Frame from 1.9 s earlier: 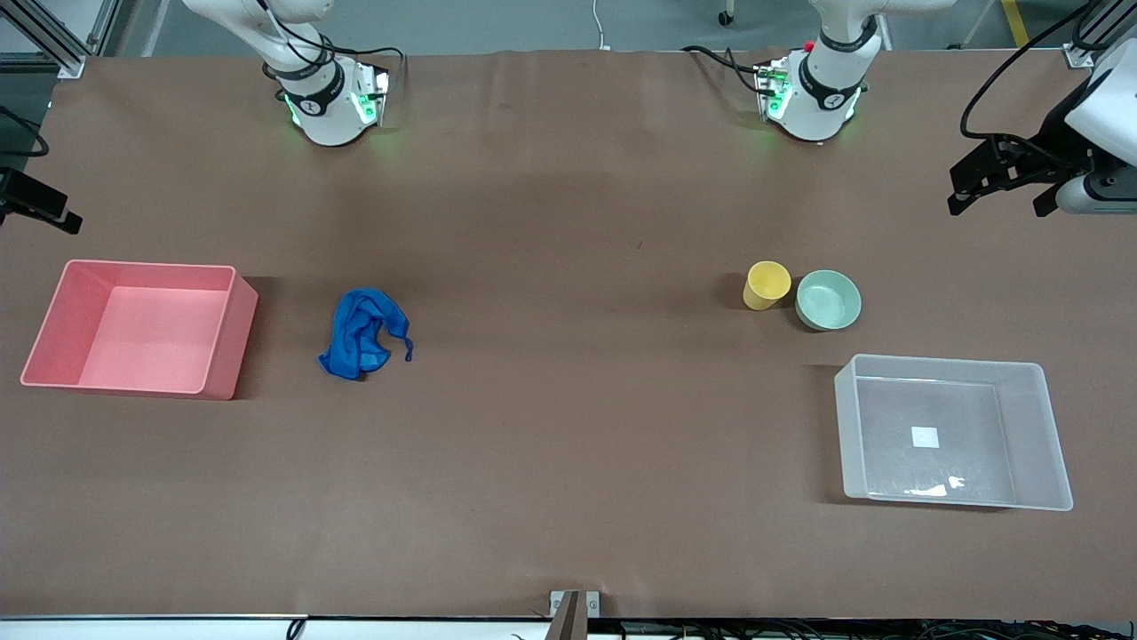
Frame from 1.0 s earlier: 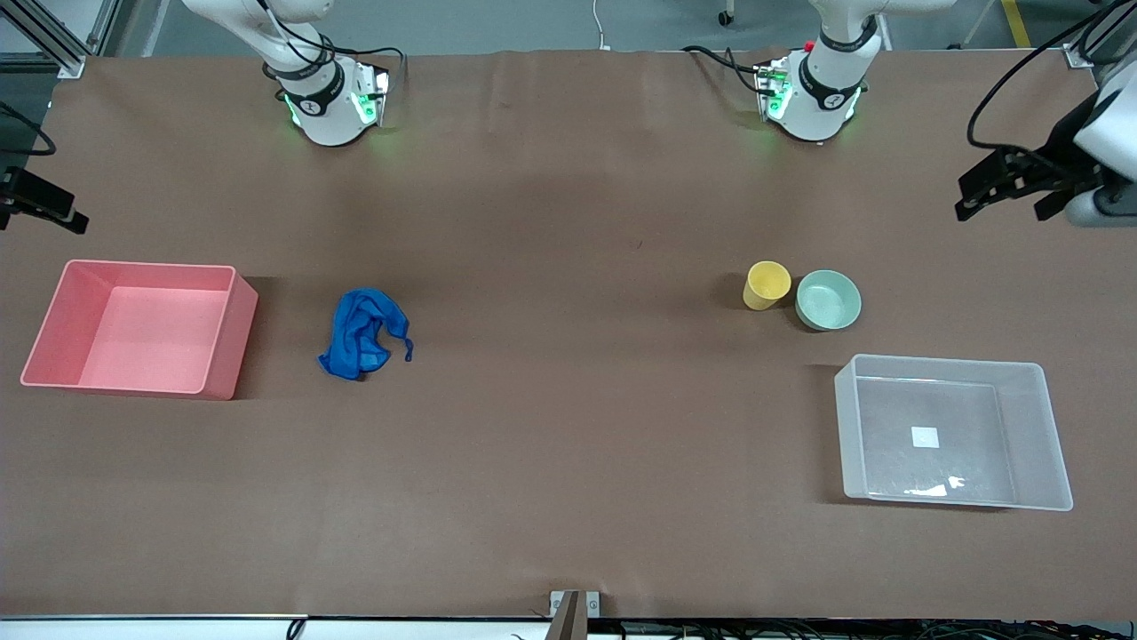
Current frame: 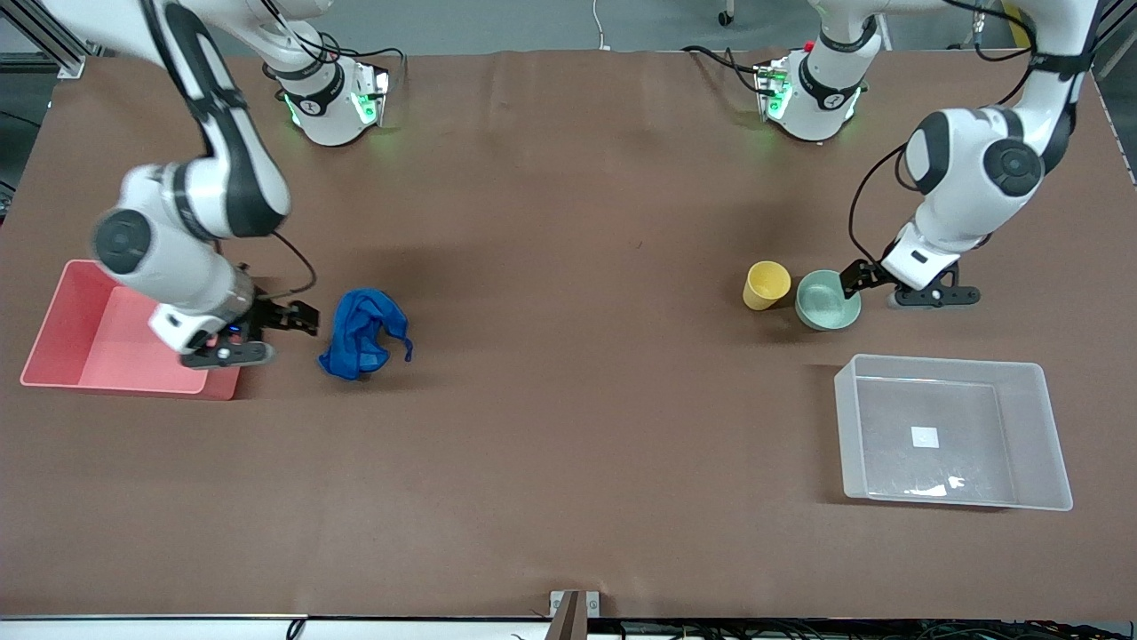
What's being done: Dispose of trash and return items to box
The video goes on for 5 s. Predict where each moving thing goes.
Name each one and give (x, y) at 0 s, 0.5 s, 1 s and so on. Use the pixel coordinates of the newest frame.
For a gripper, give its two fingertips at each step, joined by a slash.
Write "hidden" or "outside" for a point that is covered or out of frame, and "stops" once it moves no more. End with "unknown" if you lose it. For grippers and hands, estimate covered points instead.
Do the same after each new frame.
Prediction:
blue cloth: (364, 334) (364, 334) (365, 332) (351, 329) (242, 319) (115, 308) (147, 316) (176, 322) stops
mint green bowl: (828, 300) (828, 300) (836, 298) (853, 295) (912, 305) (945, 409) (937, 428) (917, 437) stops
robot's left gripper: (848, 295)/(896, 294) (837, 304)/(879, 304) (845, 307)/(858, 307) (872, 298)/(874, 298) (939, 310)/(942, 310) (970, 415)/(972, 414) (949, 432)/(950, 432) (935, 442)/(939, 442) (941, 454)/(977, 455) (980, 380)/(1045, 386) (953, 226)/(1027, 231)
robot's right gripper: (262, 337)/(313, 331) (331, 349)/(375, 346) (344, 343)/(372, 342) (349, 333)/(358, 333) (206, 326)/(217, 327) (83, 317)/(94, 317) (138, 323)/(146, 323) (148, 329)/(176, 328) (51, 316)/(106, 314) (11, 264)/(75, 271) (17, 239)/(86, 248)

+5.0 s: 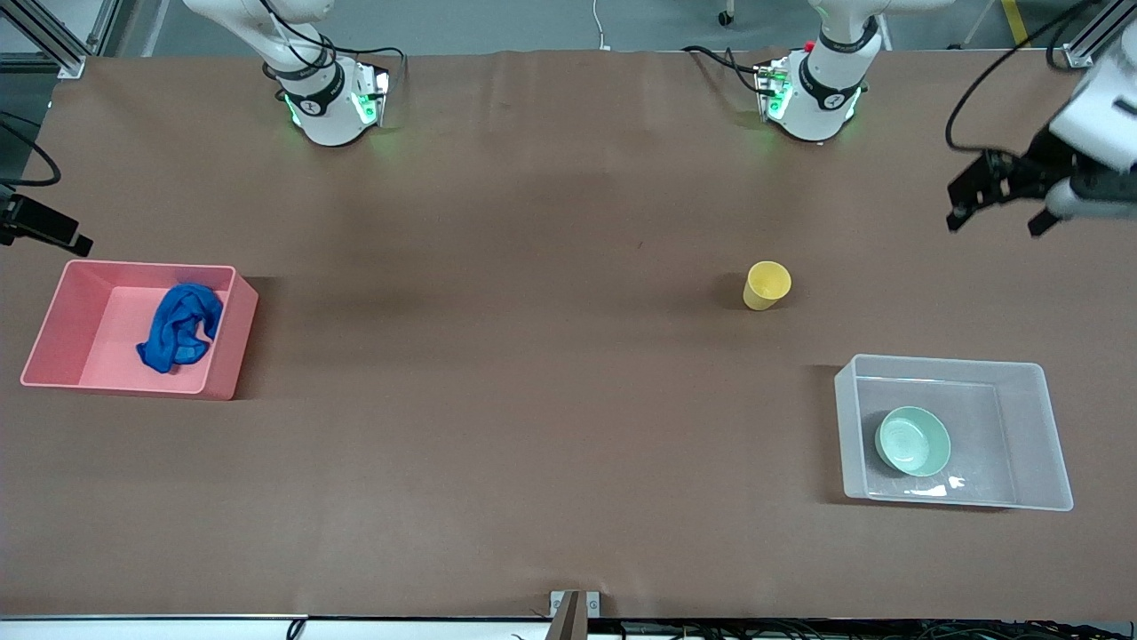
yellow cup: (766, 284) (766, 284) (766, 284) (766, 284) (766, 284) (765, 285) (793, 284) (875, 318) (937, 398) (935, 434) (926, 435)
robot's left gripper: (953, 225)/(1027, 230) (967, 184)/(1047, 190) (887, 240)/(955, 246) (806, 268)/(859, 275) (782, 273)/(827, 280) (761, 283)/(791, 287) (786, 288)/(787, 289) (909, 309)/(911, 309) (957, 413)/(959, 413) (945, 436)/(947, 436) (935, 437)/(957, 437)

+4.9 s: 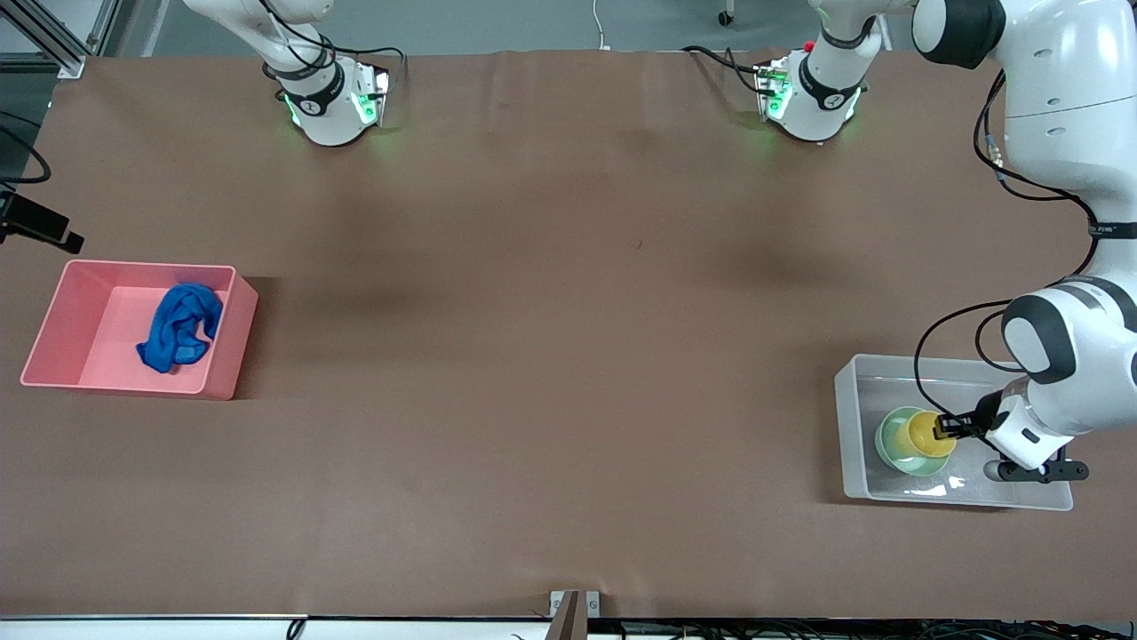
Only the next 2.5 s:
robot's left gripper: (936, 435)/(951, 435) (959, 440)/(1014, 441) (948, 339)/(1018, 345) (969, 239)/(1047, 239) (979, 210)/(1060, 211) (972, 207)/(1052, 209)

